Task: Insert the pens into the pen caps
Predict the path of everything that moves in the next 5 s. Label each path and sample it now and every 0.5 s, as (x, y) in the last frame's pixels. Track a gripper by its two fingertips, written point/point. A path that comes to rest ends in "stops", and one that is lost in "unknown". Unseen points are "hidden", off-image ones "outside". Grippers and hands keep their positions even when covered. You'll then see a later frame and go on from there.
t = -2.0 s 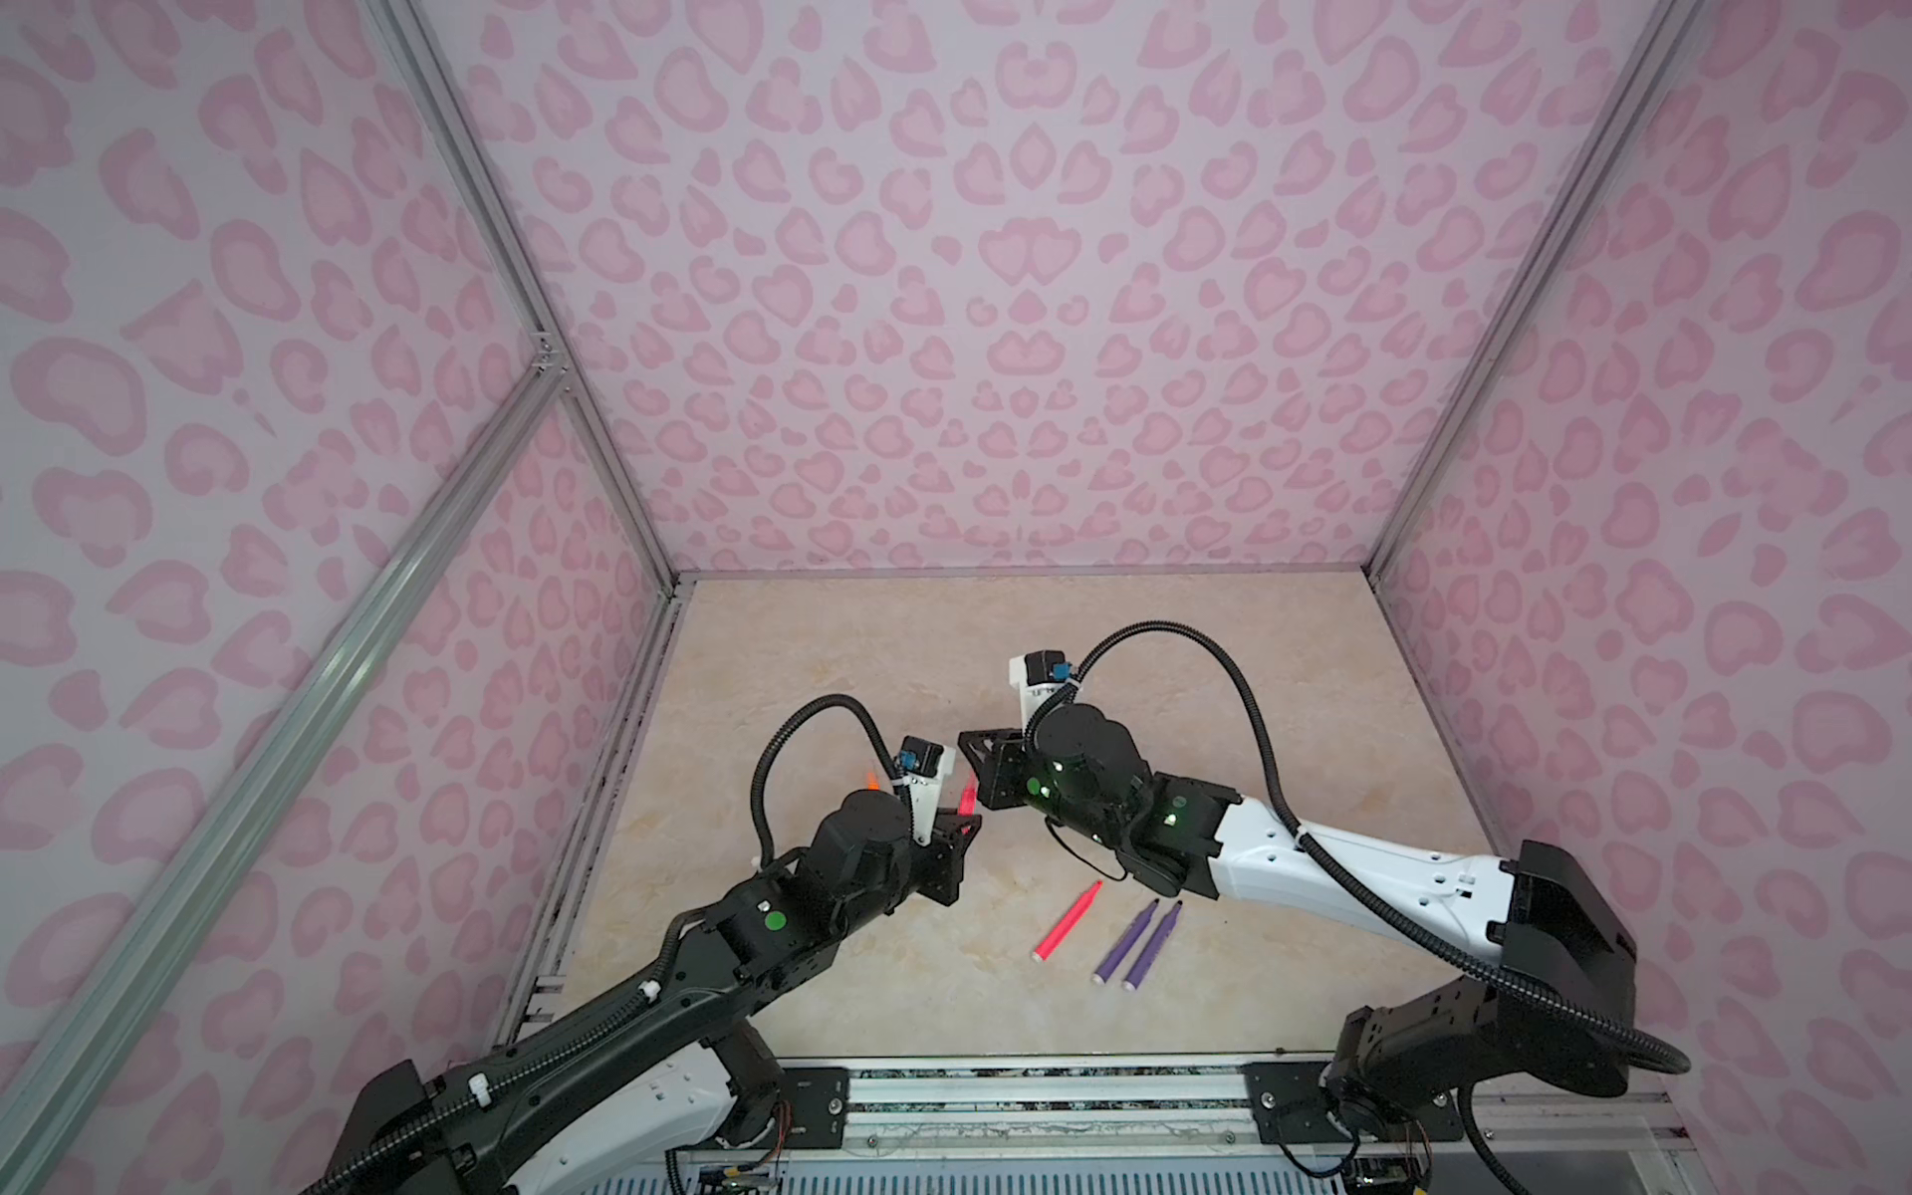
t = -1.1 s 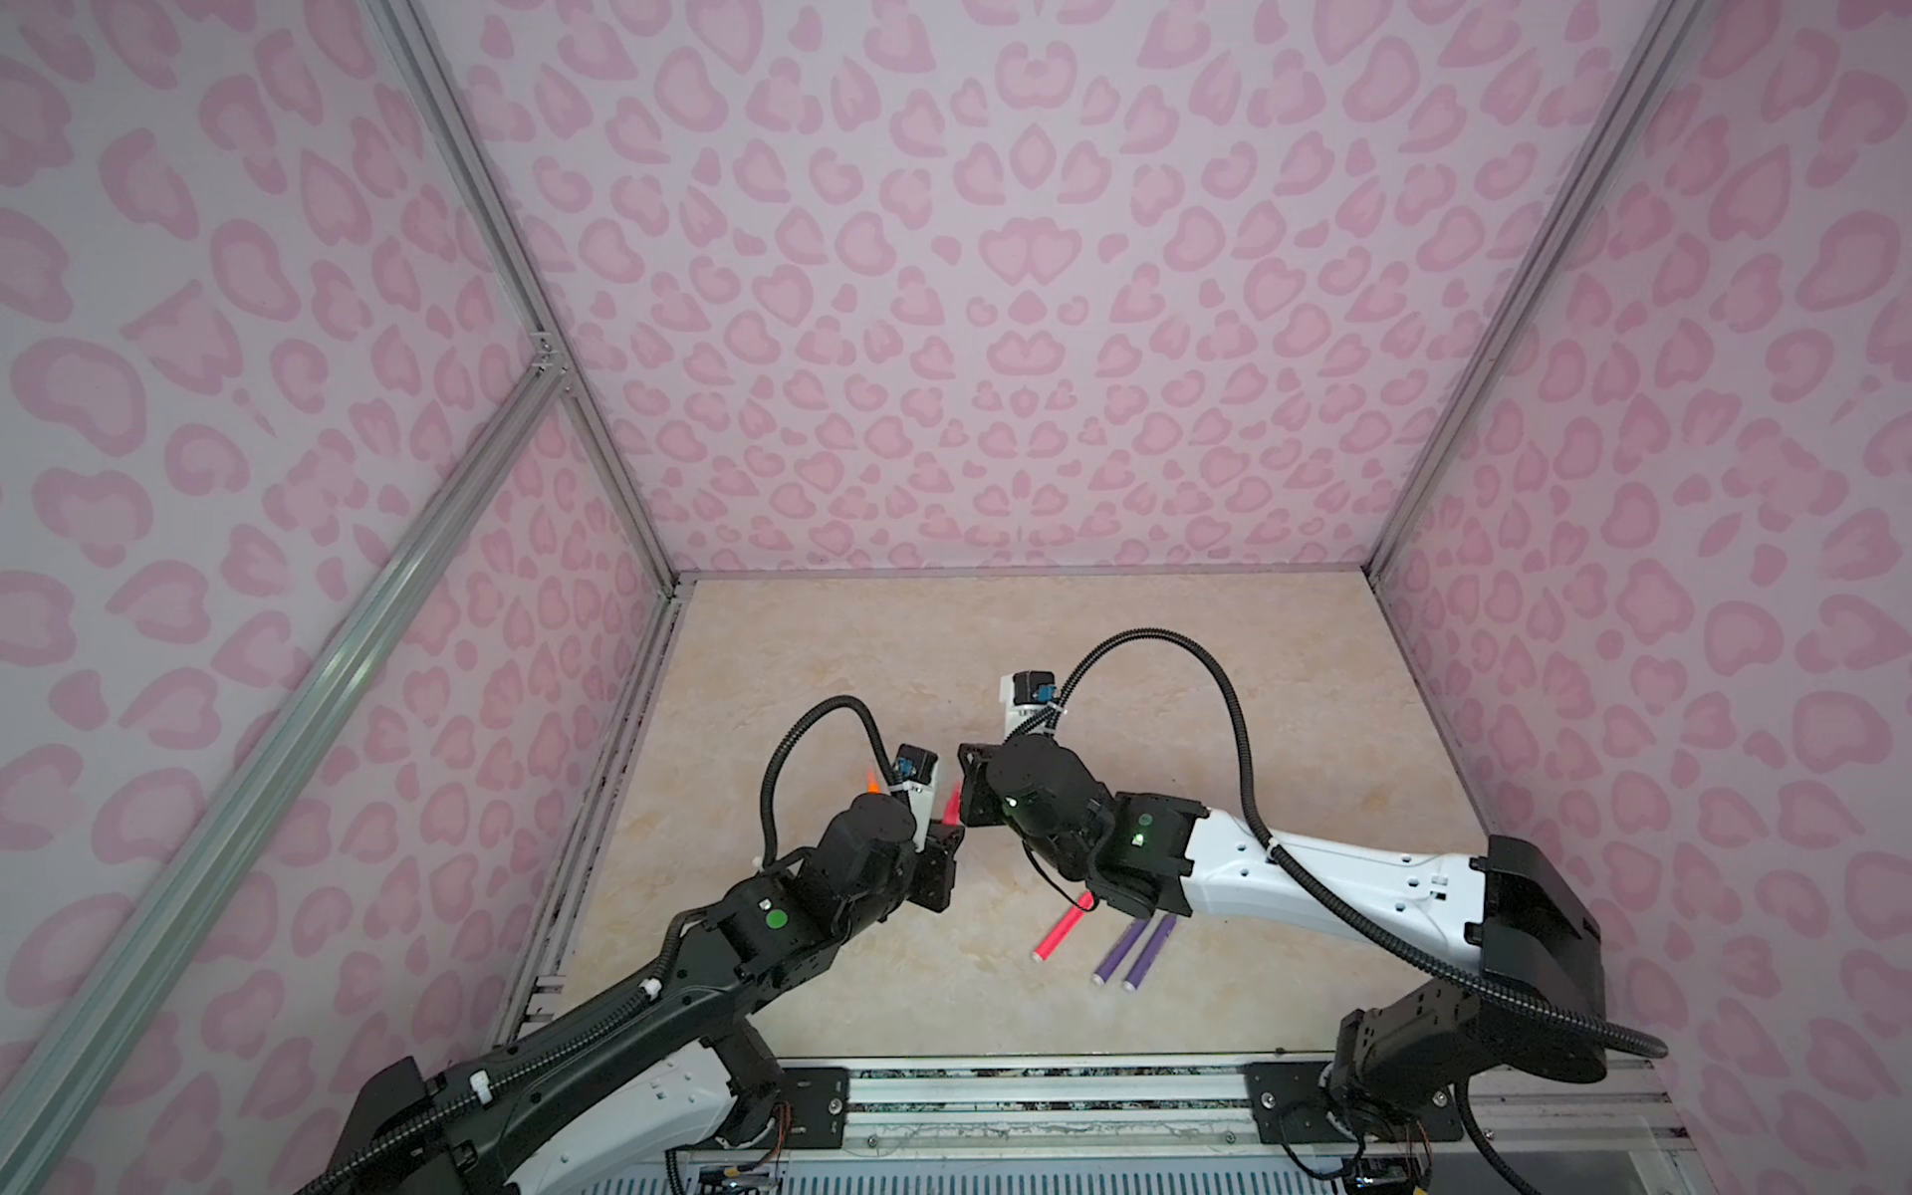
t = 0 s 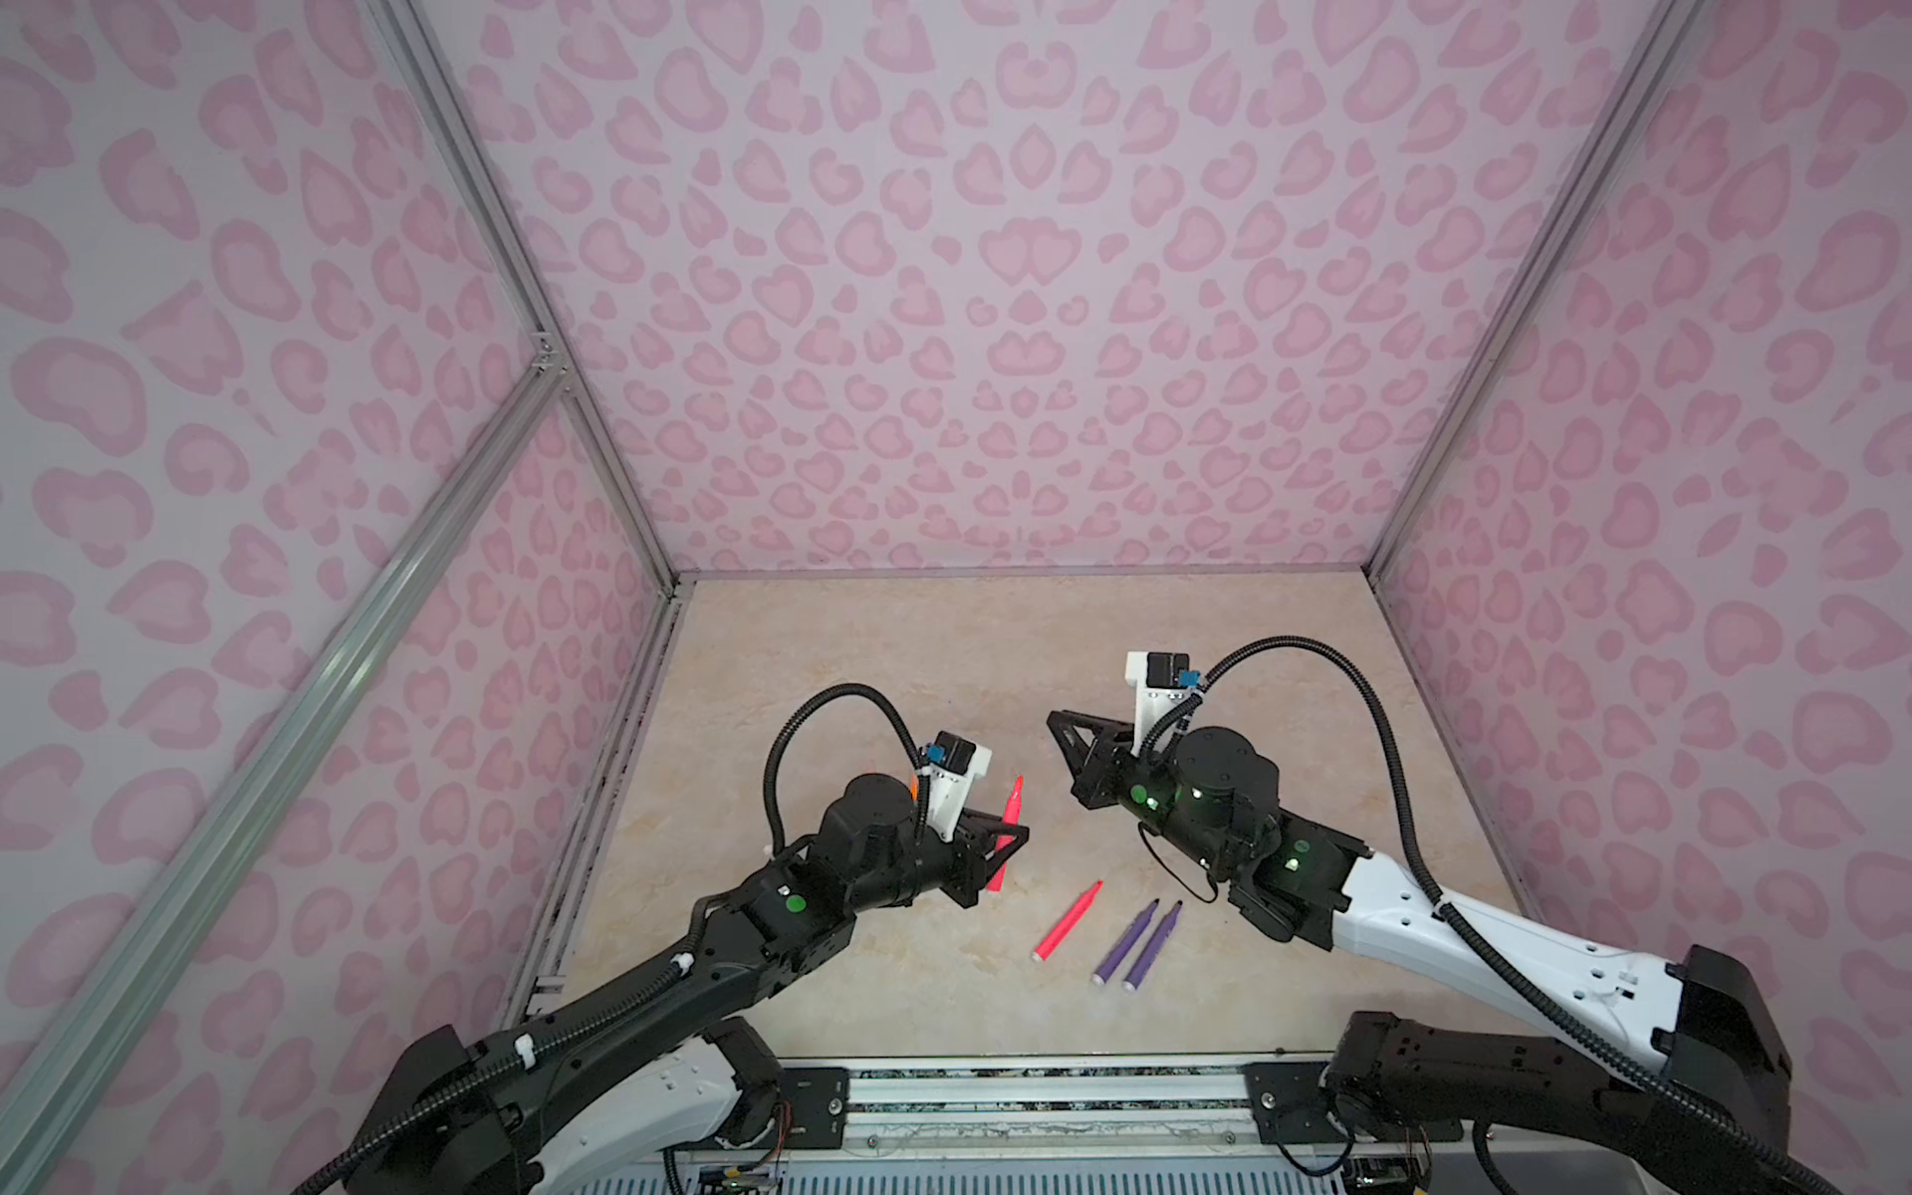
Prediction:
translucent pen cap: (1058, 726) (1023, 733) (1028, 739) (1032, 741) (1025, 745) (1017, 749) (1011, 754) (1007, 768) stops
robot's right gripper: (1051, 717)/(1058, 717) (1004, 726)/(1010, 725) (1026, 726)/(1032, 725) (1030, 732)/(1036, 731) (1020, 738)/(1025, 736) (1012, 740)/(1018, 738) (1002, 738)/(1008, 737) (996, 762)/(1002, 760) (995, 762)/(1002, 759) (979, 754)/(1003, 746) (982, 750)/(986, 749)

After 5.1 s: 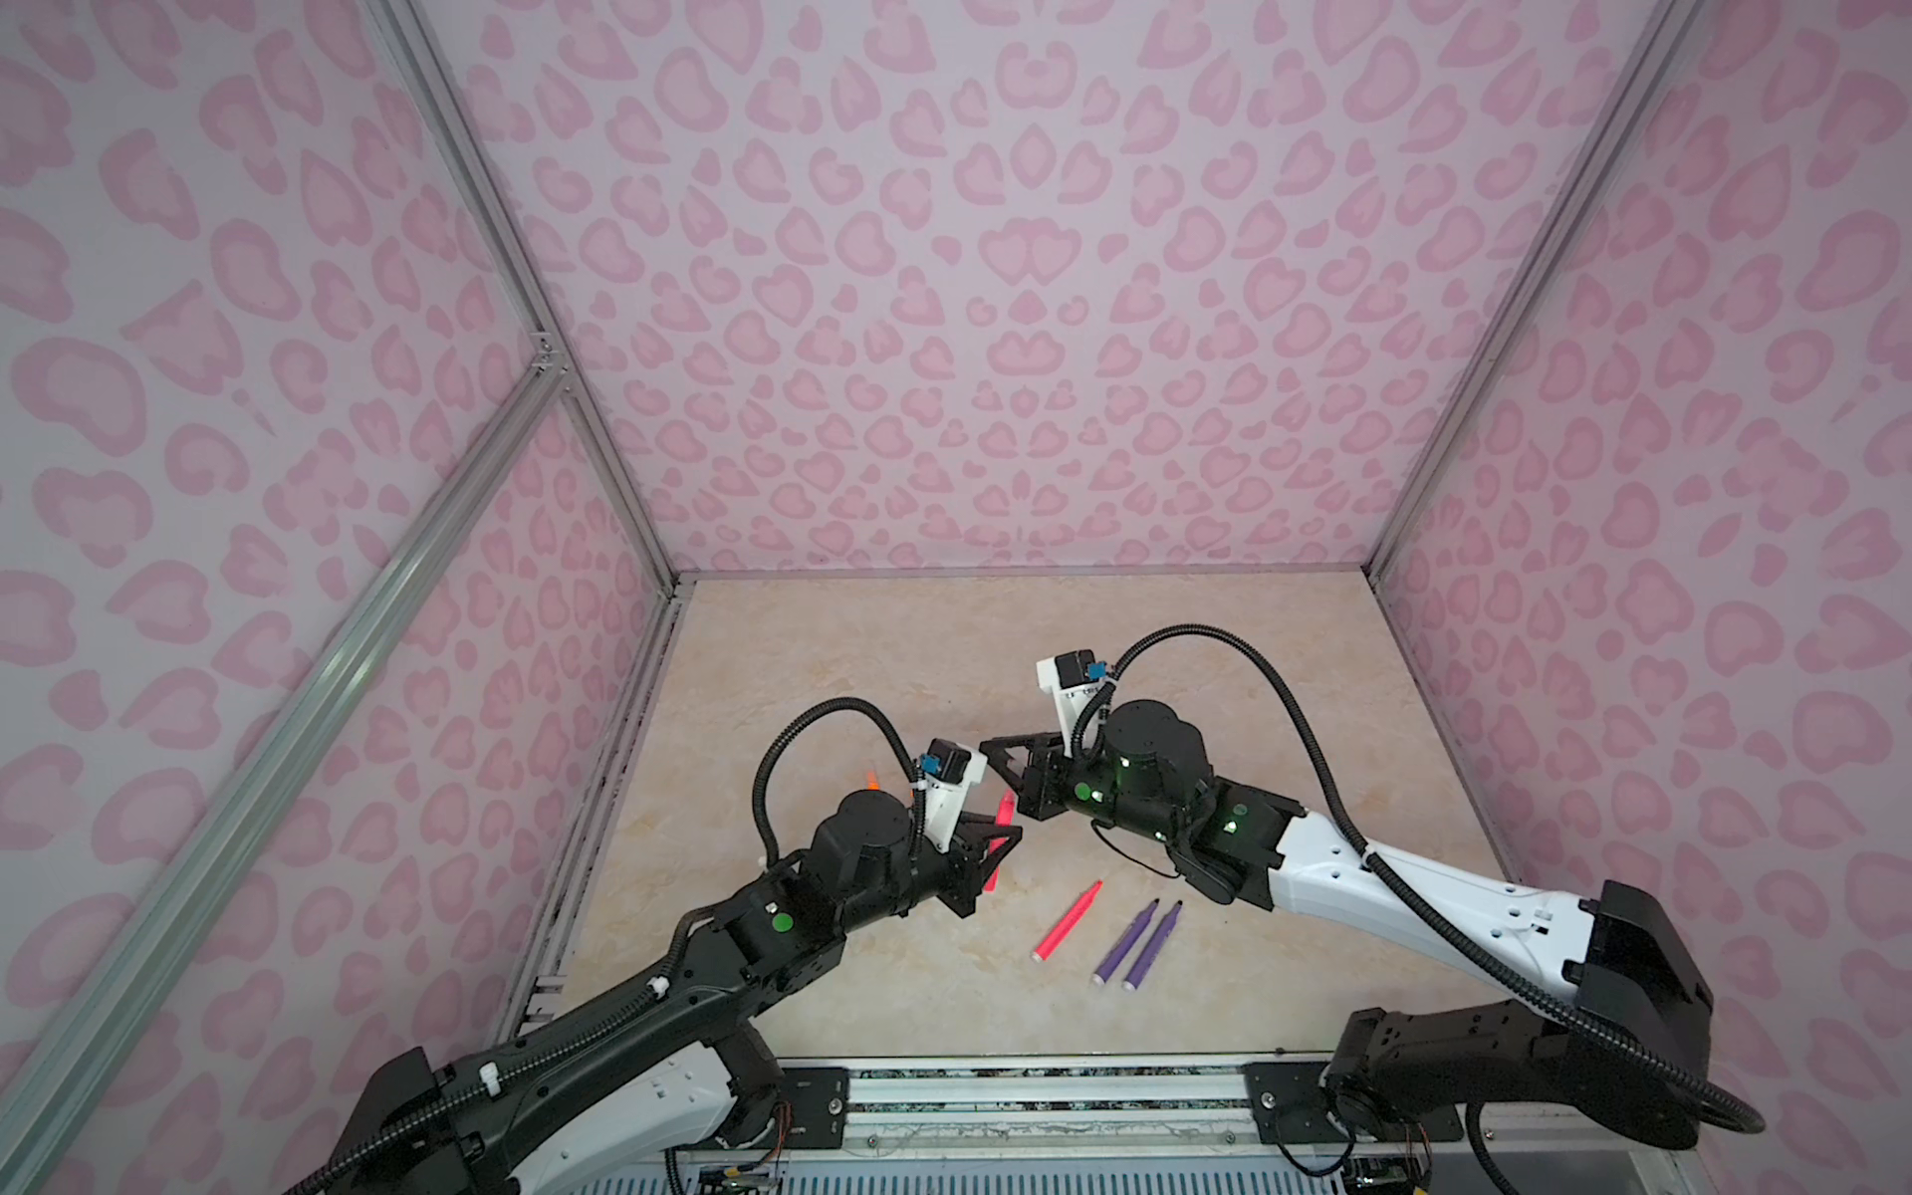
pink pen: (998, 842) (992, 854) (986, 867) (980, 880) (974, 893) (979, 875) (946, 810) (935, 801) (963, 820) (965, 822) hidden
translucent pen cap: (1004, 768) (1001, 786) (997, 802) (993, 818) (989, 834) (998, 816) (957, 747) (923, 747) hidden hidden hidden
robot's left gripper: (1011, 826)/(1020, 832) (1002, 838)/(1010, 844) (1000, 851)/(1007, 855) (990, 858)/(997, 863) (983, 872)/(989, 877) (1002, 868)/(1006, 873) (948, 790)/(957, 791) (934, 799)/(944, 798) (968, 819)/(978, 820) (942, 823)/(980, 827) (1000, 824)/(1040, 847)
robot's right gripper: (983, 749)/(985, 749) (977, 768)/(982, 766) (967, 780)/(972, 778) (968, 791)/(975, 790) (962, 809)/(968, 807) (984, 803)/(990, 801) (993, 800)/(1031, 787) (1059, 746)/(1111, 745) (1079, 742)/(1131, 745) (1080, 731)/(1136, 734) (1087, 695)/(1144, 703)

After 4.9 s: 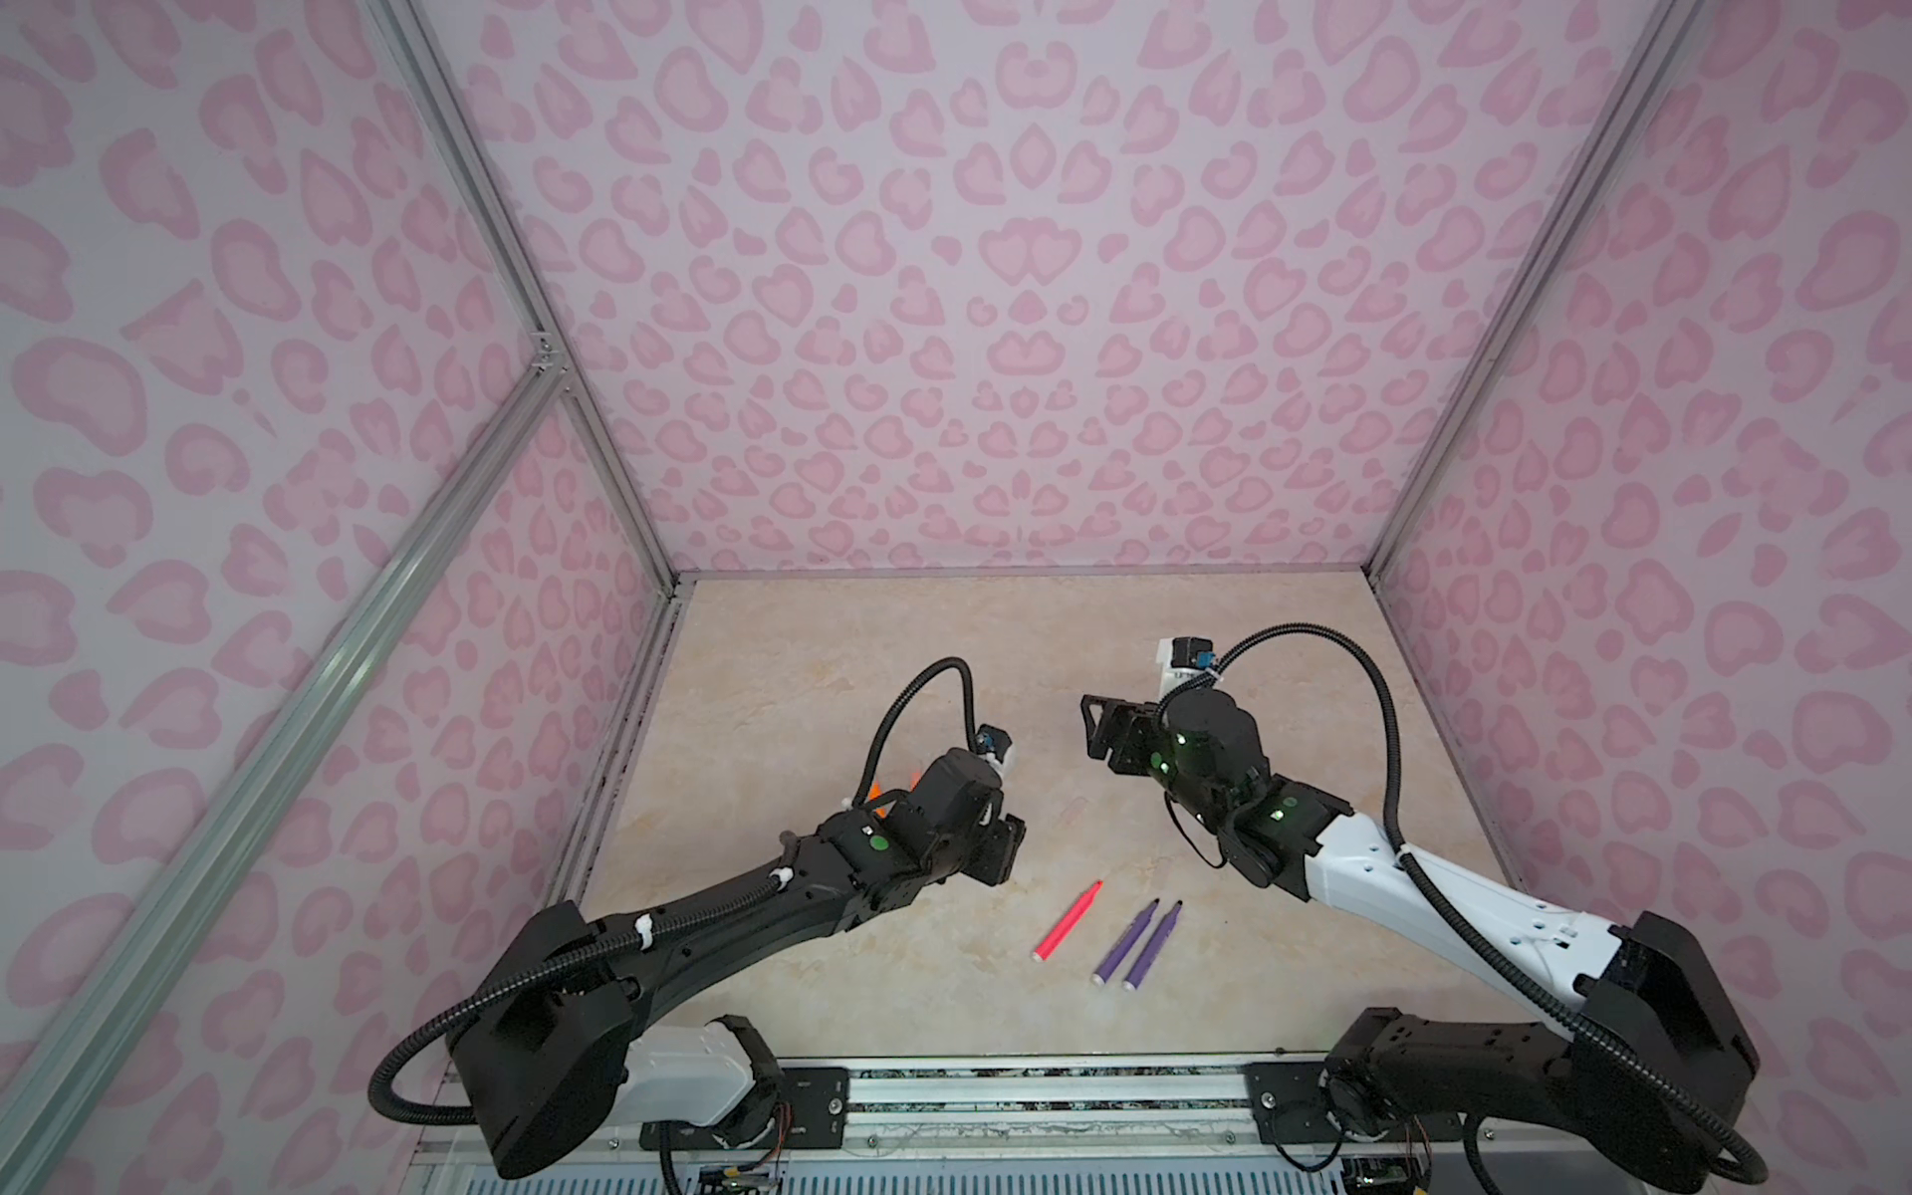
pink pen: (1067, 920) (1067, 920) (1067, 920) (1067, 920) (1065, 916) (1037, 896) (991, 831) (995, 819) stops
robot's left gripper: (981, 815)/(1023, 834) (1047, 875)/(1077, 904) (1049, 892)/(1076, 922) (1057, 902)/(1084, 934) (1067, 905)/(1087, 928) (1048, 886)/(1054, 891) (969, 819)/(976, 822) (982, 780)/(990, 782) (1009, 795)/(1017, 799) stops
robot's right gripper: (1085, 700)/(1142, 707) (1140, 684)/(1196, 699) (1175, 680)/(1231, 700) (1176, 686)/(1232, 705) (1182, 681)/(1237, 701) (1170, 690)/(1223, 709) (1021, 737)/(1068, 738) (1001, 738)/(1040, 737) (1006, 750)/(1037, 749) (995, 760)/(1013, 759) (999, 759)/(1006, 759)

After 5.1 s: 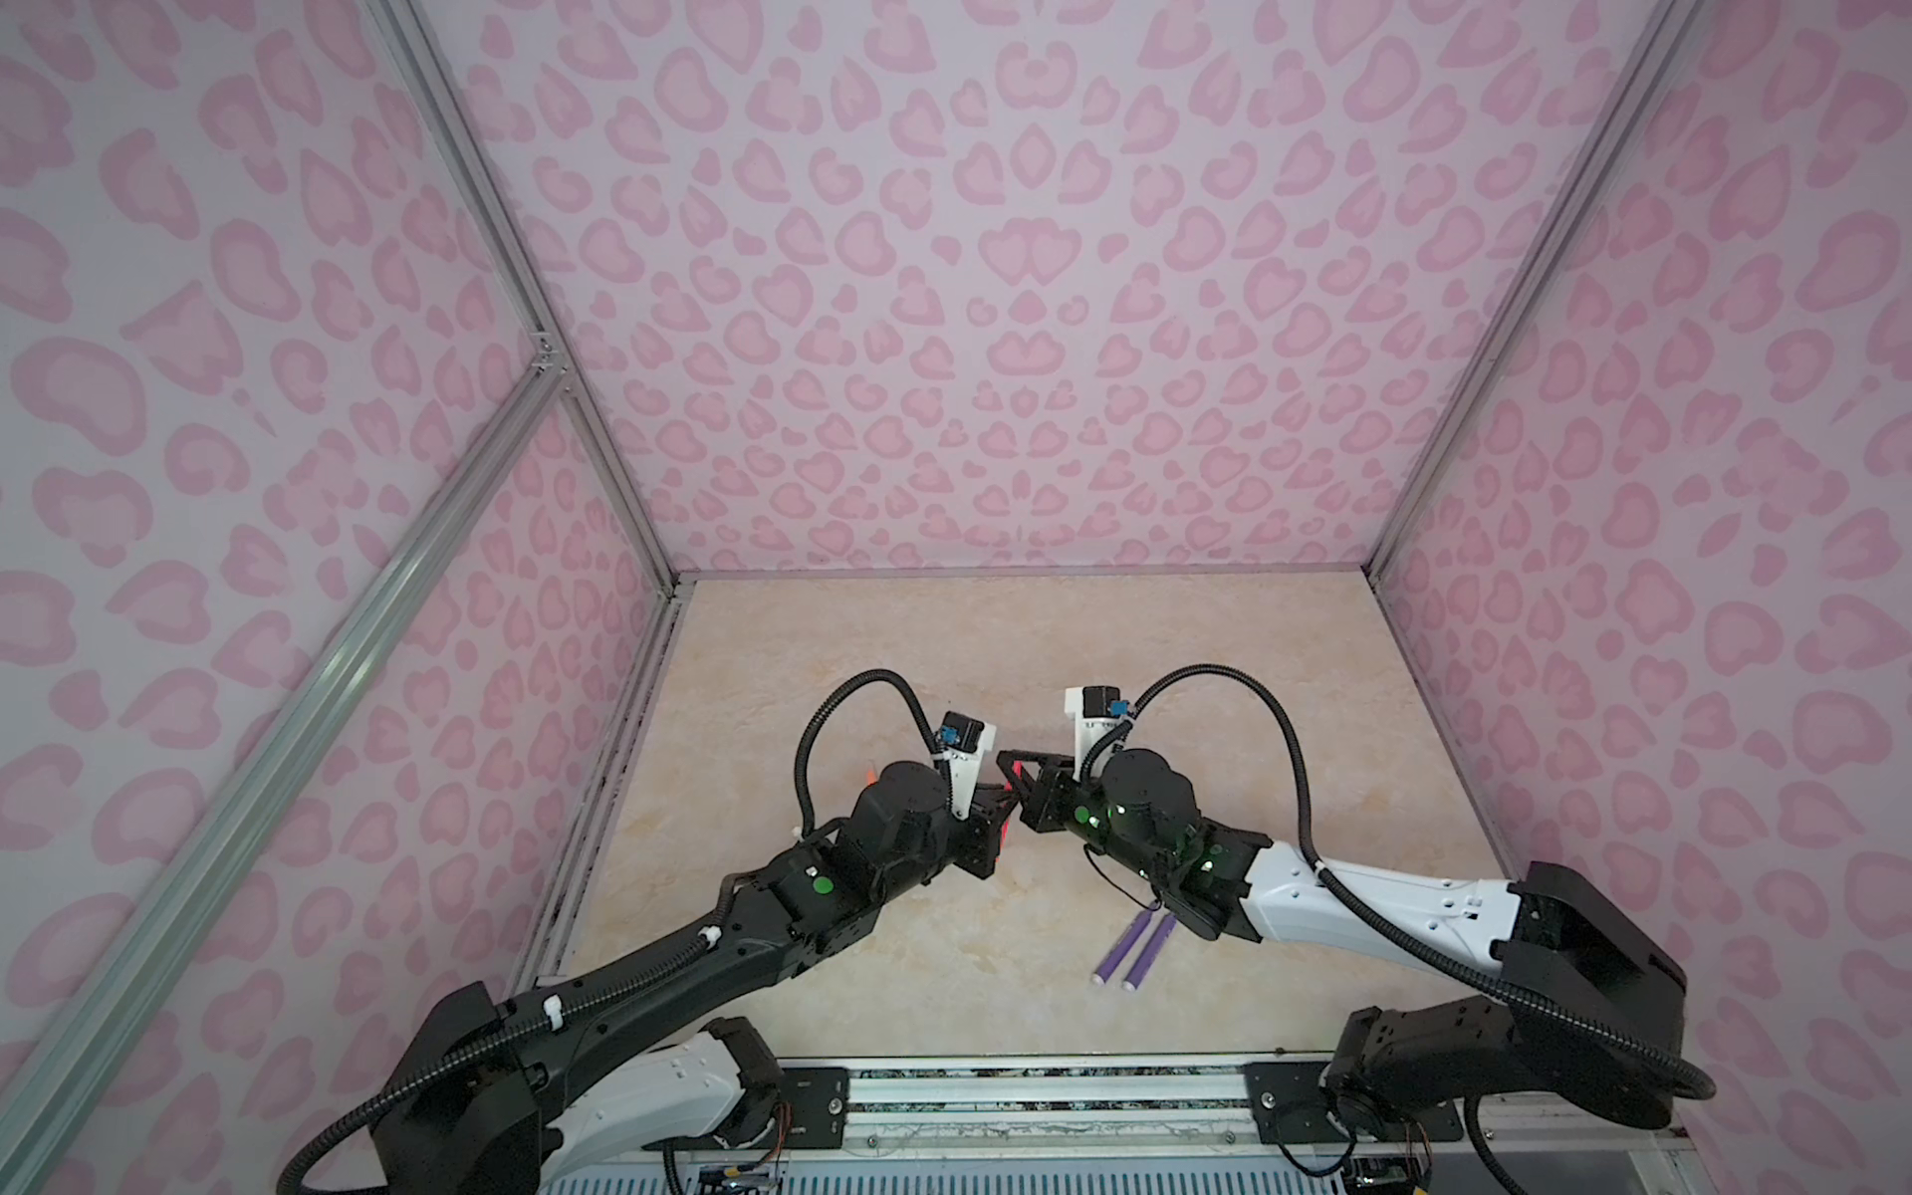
pink pen: (1004, 810) (995, 813) (989, 810) (986, 810) (977, 808) (956, 803) stops
robot's left gripper: (1010, 794)/(1018, 798) (1010, 795)/(1027, 803) (1011, 796)/(1019, 800) (1005, 793)/(1022, 802) (996, 787)/(1005, 791) (948, 777)/(958, 778) stops
robot's right gripper: (1000, 758)/(1005, 758) (997, 760)/(1000, 759) (994, 762)/(997, 761) (993, 761)/(996, 760) (997, 756)/(1033, 755) (1087, 754)/(1134, 769) (1058, 782)/(1098, 790) (1055, 798)/(1086, 803) stops

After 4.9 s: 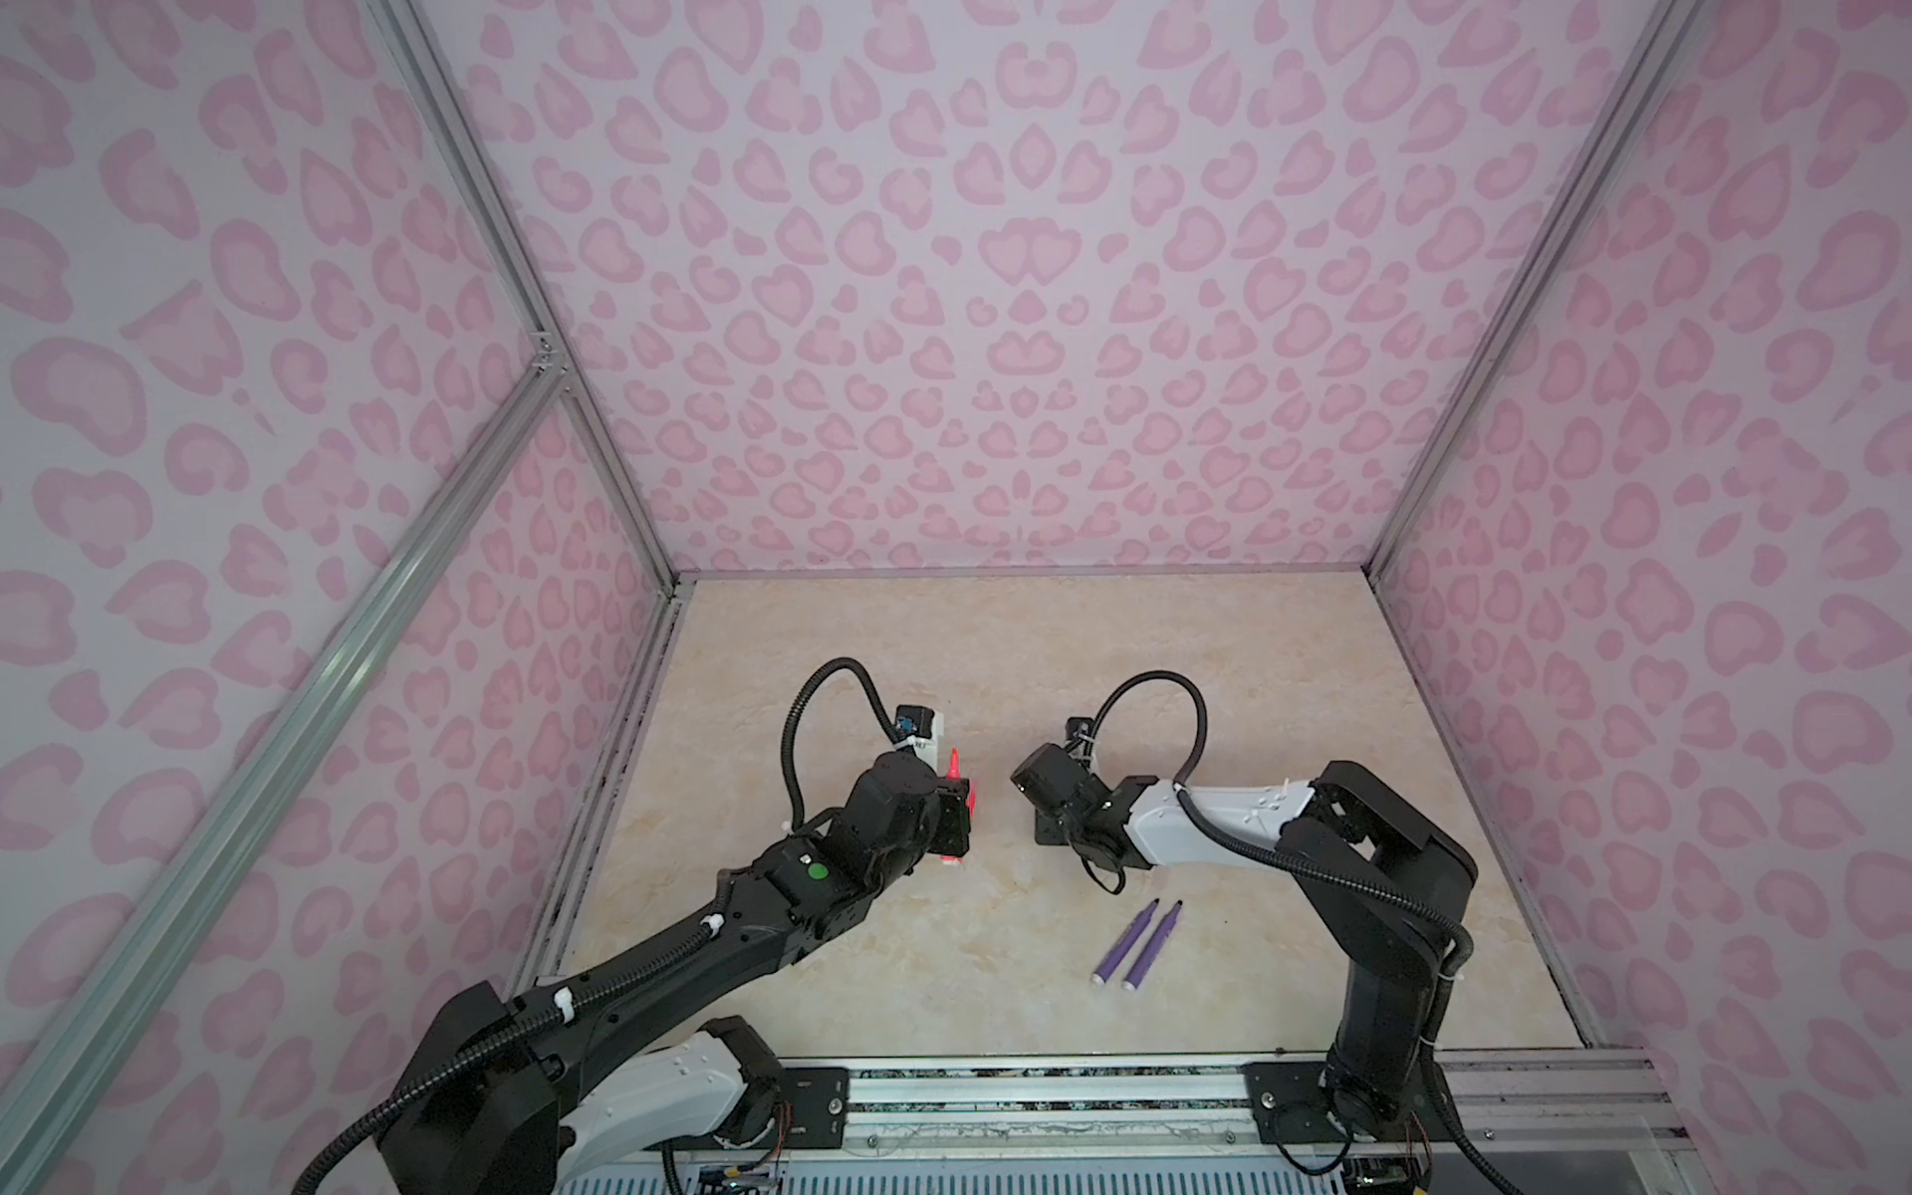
pink pen: (950, 804) (955, 808) (962, 813) (986, 822) (991, 824) (996, 827) (994, 831) (989, 837) (988, 846) (988, 848) (983, 832)
robot's left gripper: (957, 783)/(967, 785) (962, 787)/(972, 789) (971, 790)/(980, 792) (995, 799)/(1004, 803) stops
robot's right gripper: (1059, 807)/(1075, 808) (1059, 799)/(1071, 800) (1065, 789)/(1073, 789) (1062, 724)/(1069, 725) (1028, 712)/(1035, 712) (1008, 729)/(1015, 729) (997, 745)/(1004, 745) (991, 757)/(998, 757) (994, 772)/(1000, 770) (998, 782)/(1006, 779) (990, 734)/(1024, 728)

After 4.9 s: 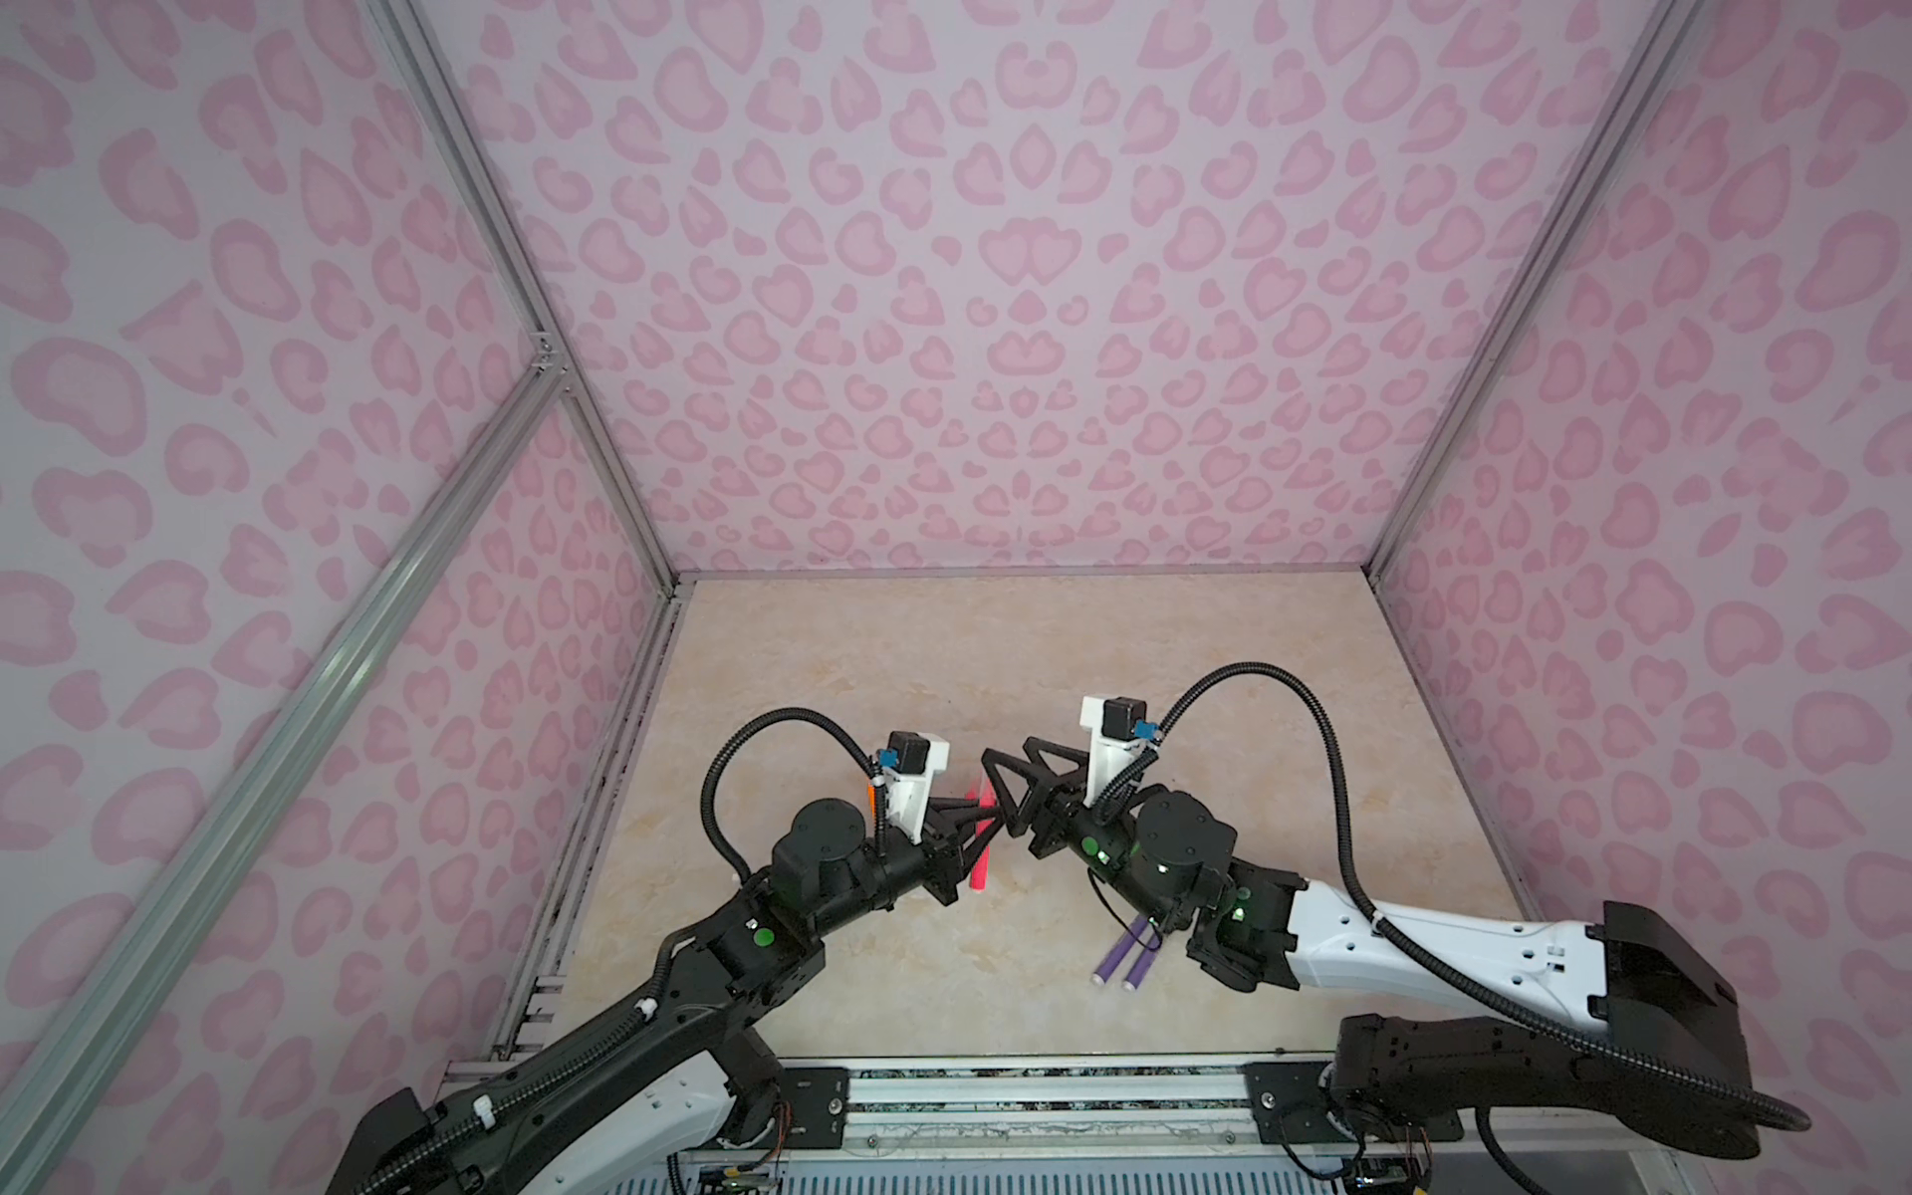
pink pen: (983, 834) (983, 826) (981, 822) (980, 824) (974, 834) (969, 855) (966, 868) (963, 869) (964, 835) (967, 816) (974, 839)
robot's left gripper: (1000, 808)/(1007, 813) (995, 793)/(1004, 797) (991, 795)/(1000, 799) (991, 795)/(999, 798) (986, 800)/(995, 804) (984, 825)/(991, 828) (980, 835)/(987, 838) (968, 835)/(976, 839) (954, 788)/(964, 790) (974, 797)/(983, 798) (983, 822)/(992, 823)
robot's right gripper: (987, 753)/(1025, 742) (965, 720)/(1001, 716) (963, 728)/(992, 725) (964, 732)/(984, 730) (965, 741)/(971, 740) (961, 773)/(968, 772) (955, 784)/(962, 784) (951, 790)/(959, 789) (1031, 746)/(1069, 747) (1201, 693)/(1246, 707) (1280, 706)/(1333, 727)

